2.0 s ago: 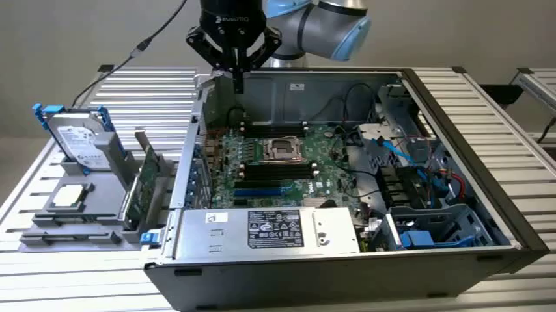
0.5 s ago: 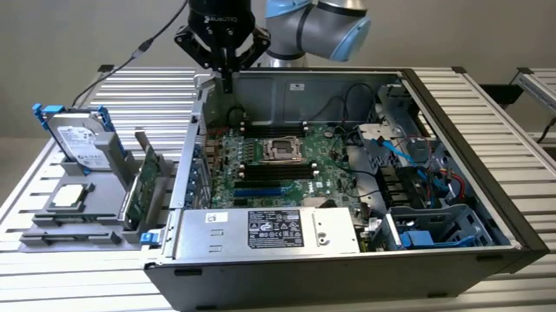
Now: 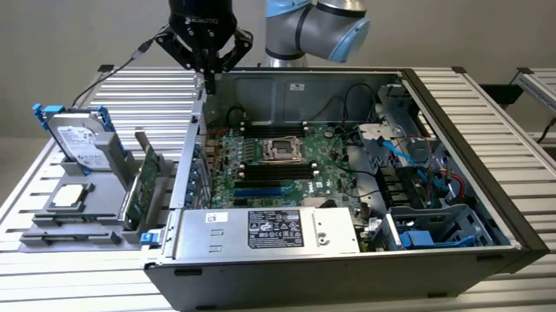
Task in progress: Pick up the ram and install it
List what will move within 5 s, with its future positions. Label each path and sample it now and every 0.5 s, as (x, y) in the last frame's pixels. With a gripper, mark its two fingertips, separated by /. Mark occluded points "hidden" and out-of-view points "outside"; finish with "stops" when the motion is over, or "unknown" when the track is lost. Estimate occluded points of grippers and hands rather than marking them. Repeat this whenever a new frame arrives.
gripper: (211, 91)/(210, 91) (196, 94)/(196, 94) (182, 97)/(181, 97) (168, 99)/(168, 99) (155, 101)/(155, 101) (140, 104)/(140, 104) (125, 109)/(125, 109) (111, 114)/(111, 114) (101, 120)/(100, 120) (90, 126)/(89, 126) (78, 133)/(78, 133)

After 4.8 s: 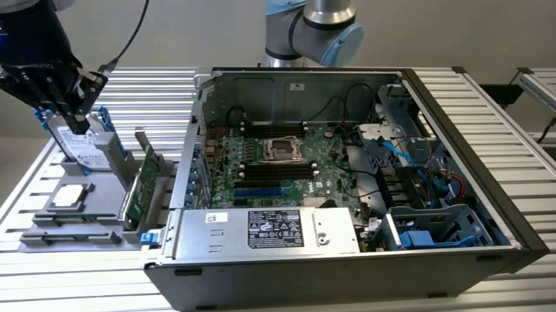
gripper: (83, 130)/(83, 130) (71, 138)/(71, 138) (59, 145)/(59, 145) (47, 152)/(46, 152) stops

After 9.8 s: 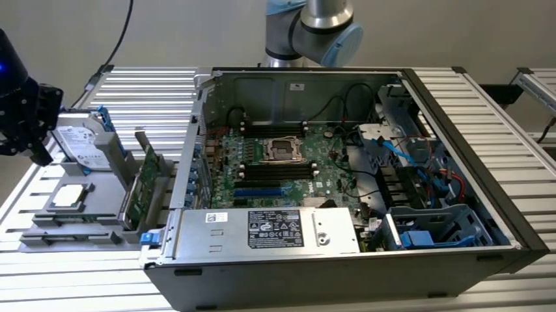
gripper: (43, 164)/(42, 164) (43, 164)/(42, 165) (43, 165)/(42, 165) (43, 166)/(42, 166) (42, 167)/(42, 167) (43, 165)/(40, 169) (44, 164)/(35, 175) (42, 172)/(33, 182) (44, 178)/(36, 189) (46, 184)/(38, 195) (47, 191)/(40, 202)

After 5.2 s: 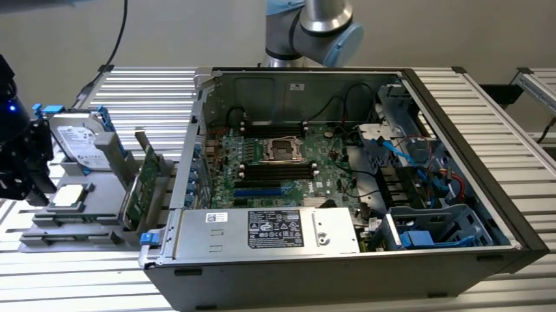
gripper: (47, 194)/(40, 206) (49, 201)/(42, 212) (52, 205)/(46, 216) (57, 208)/(50, 220) (60, 212)/(54, 223) (63, 215)/(57, 226) (65, 219)/(59, 231) (67, 224)/(61, 235) (69, 228)/(63, 239) (71, 231)/(66, 242) (73, 233)/(68, 245)

